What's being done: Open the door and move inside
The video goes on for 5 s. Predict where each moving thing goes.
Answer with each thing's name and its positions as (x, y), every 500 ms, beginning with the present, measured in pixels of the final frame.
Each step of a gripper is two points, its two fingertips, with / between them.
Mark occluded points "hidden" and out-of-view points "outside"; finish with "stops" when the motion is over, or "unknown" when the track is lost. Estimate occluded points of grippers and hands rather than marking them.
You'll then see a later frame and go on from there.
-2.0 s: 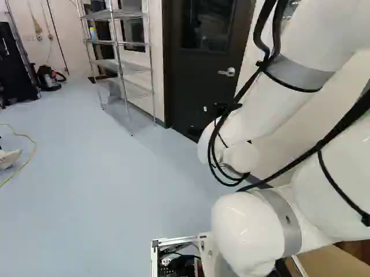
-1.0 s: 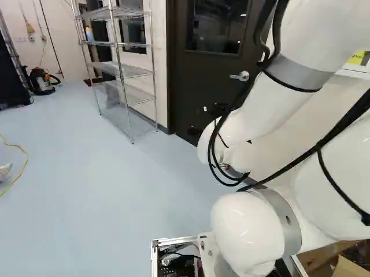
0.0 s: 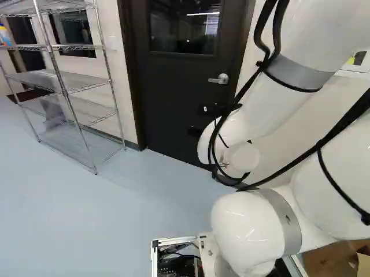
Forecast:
dark door with window and lever handle: (182, 77) (171, 81) (161, 84) (156, 85) stops
robot's right gripper: (191, 125)/(216, 124) (191, 125)/(216, 124) (191, 125)/(216, 124) (191, 125)/(216, 124) (187, 123)/(212, 121) (182, 113)/(206, 111) (181, 106)/(206, 105) (182, 99)/(206, 98) (181, 91)/(206, 90) (181, 86)/(206, 85) (182, 83)/(207, 83)

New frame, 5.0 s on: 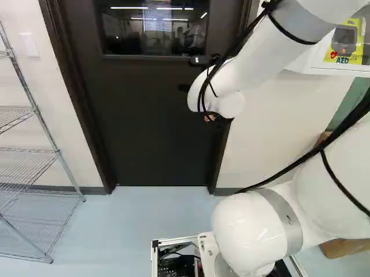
robot's right gripper: (182, 83)/(207, 83) (184, 79)/(208, 80) (184, 77)/(208, 78) (184, 83)/(207, 84) (183, 88)/(206, 89) (183, 93)/(205, 94) (184, 90)/(208, 91) (184, 83)/(209, 84) (187, 76)/(211, 78) (189, 73)/(213, 75) (189, 80)/(213, 81)

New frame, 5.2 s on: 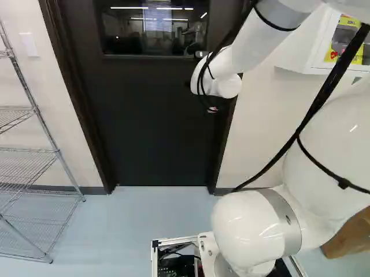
robot's right gripper: (189, 82)/(212, 84) (189, 89)/(212, 90) (189, 95)/(211, 96) (190, 97)/(213, 98) (192, 92)/(216, 93) (193, 85)/(217, 87) (192, 77)/(217, 79) (191, 74)/(215, 75) (191, 78)/(214, 80) (190, 85)/(213, 86) (190, 91)/(212, 93)

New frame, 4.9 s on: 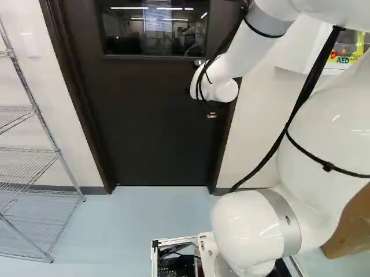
dark door with window and lever handle: (155, 87) (155, 86) (155, 86) (155, 86) (155, 85) (154, 84) (154, 83) (153, 82) (151, 81) stops
robot's right gripper: (190, 90)/(212, 91) (190, 96)/(212, 97) (190, 98)/(212, 100) (195, 97)/(215, 102) (194, 94)/(213, 100) (192, 92)/(211, 97) (191, 89)/(209, 95) (189, 87)/(207, 93) (185, 87)/(202, 91) (176, 89)/(193, 90) (171, 88)/(187, 88)

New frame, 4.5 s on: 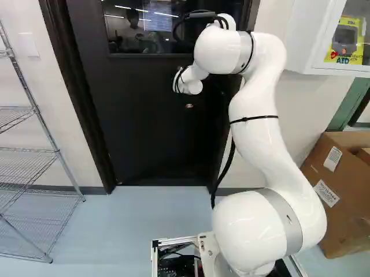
robot's right gripper: (176, 89)/(193, 90) (171, 88)/(187, 88) (173, 88)/(190, 88) (176, 90)/(193, 90) (177, 92)/(194, 92) (177, 92)/(196, 92) (178, 91)/(198, 91) (181, 93)/(202, 93) (184, 95)/(205, 95) (186, 96)/(208, 95) (186, 96)/(209, 94)

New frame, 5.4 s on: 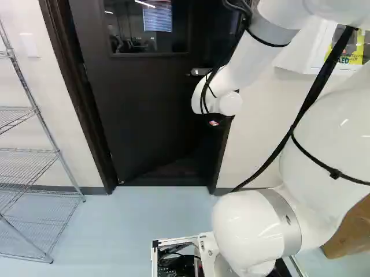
dark door with window and lever handle: (146, 79) (147, 80) (151, 83) (154, 86) (158, 89) (161, 92) (162, 93) (162, 93) (162, 93) (162, 93) (160, 92)
robot's right gripper: (186, 96)/(209, 94) (186, 96)/(209, 94) (186, 96)/(209, 94) (186, 96)/(209, 94) (186, 96)/(209, 94) (186, 96)/(208, 94) (185, 96)/(208, 94) (183, 94)/(205, 93) (180, 92)/(202, 92) (176, 91)/(198, 91) (173, 90)/(194, 90)

